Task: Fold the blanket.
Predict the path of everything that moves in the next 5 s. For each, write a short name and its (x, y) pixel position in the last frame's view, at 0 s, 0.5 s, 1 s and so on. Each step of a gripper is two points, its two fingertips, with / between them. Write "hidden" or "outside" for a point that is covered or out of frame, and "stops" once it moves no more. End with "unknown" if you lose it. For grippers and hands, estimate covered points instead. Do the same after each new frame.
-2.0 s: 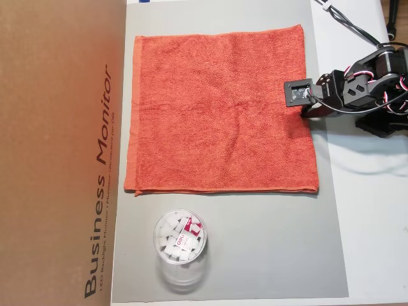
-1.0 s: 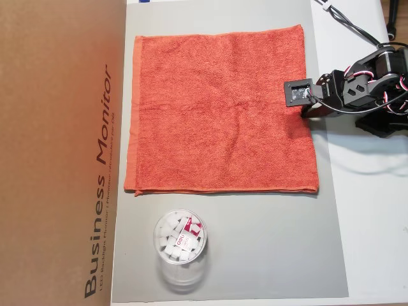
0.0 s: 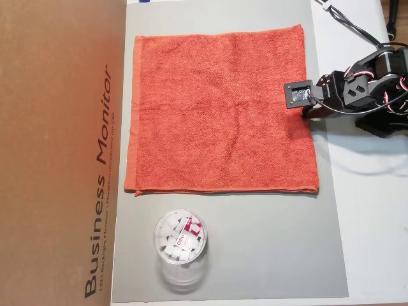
gripper: (302, 115)/(302, 115) (308, 105)/(308, 105) (325, 93)/(325, 93) (324, 90)/(324, 90) (328, 106)/(328, 106) (337, 126)/(316, 110) (334, 150)/(312, 139) (327, 167)/(306, 158) (327, 181)/(306, 175) (324, 183)/(303, 177) (320, 187)/(300, 178)

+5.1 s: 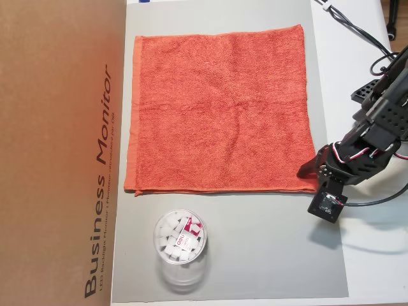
orange towel: (221, 113) (226, 117) (228, 119) (232, 121) (236, 123) (237, 123) (234, 122) (228, 118) (219, 110) (214, 106) (212, 104)
gripper: (320, 187)/(300, 178) (318, 188)/(311, 185) (318, 188)/(318, 188) (324, 193)/(324, 193) (335, 192)/(335, 192) (330, 180)/(330, 180) (318, 160)/(318, 160) (304, 131)/(304, 131) (298, 99)/(298, 99) (274, 72)/(274, 72) (249, 50)/(249, 50)

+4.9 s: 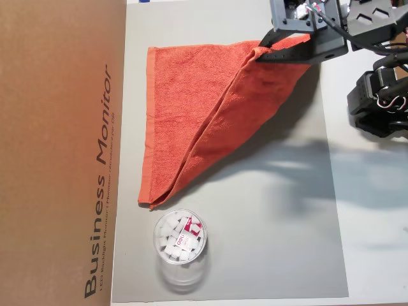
orange towel: (212, 105) (212, 101) (209, 94) (207, 87) (206, 88) stops
gripper: (254, 55)/(254, 55) (233, 35)/(233, 35) (203, 25)/(203, 25) outside outside (159, 7)/(159, 7) (156, 22)/(156, 22) (156, 34)/(156, 34) (153, 42)/(155, 31) (152, 37)/(154, 25) (164, 24)/(167, 11)

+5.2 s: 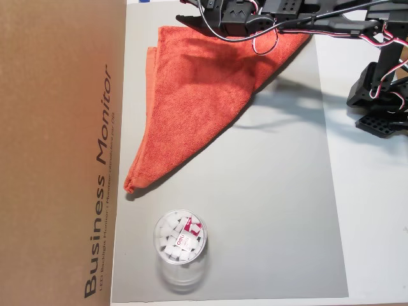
gripper: (174, 14)/(177, 1) (191, 1)/outside outside outside outside/(290, 1) (301, 5)/(308, 9) (304, 30)/(312, 36) (300, 33)/(308, 38) (295, 35)/(304, 40) (291, 37)/(300, 42) (291, 36)/(297, 40)

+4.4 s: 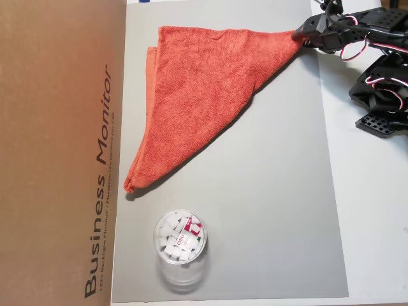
orange towel: (203, 91) (208, 88) (213, 85) (220, 80) (228, 72) (233, 63) (228, 63) (223, 65) (220, 74) (216, 83) (213, 88)
gripper: (293, 38)/(301, 43) (290, 37)/(298, 42) (296, 34)/(297, 34) (313, 23)/(314, 23) outside outside outside outside outside (217, 24)/(217, 23) (204, 80)/(204, 79)

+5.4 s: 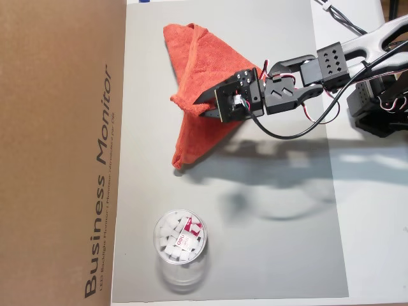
orange towel: (210, 90) (208, 98) (209, 100) stops
gripper: (194, 107)/(194, 107) (188, 143)/(187, 143) (191, 151)/(191, 151) (193, 154)/(190, 150) (196, 164)/(193, 159) (206, 180)/(203, 175) (209, 182)/(206, 177) (206, 172)/(206, 172) (212, 133)/(212, 133) (226, 90)/(226, 90) (250, 81)/(250, 81)

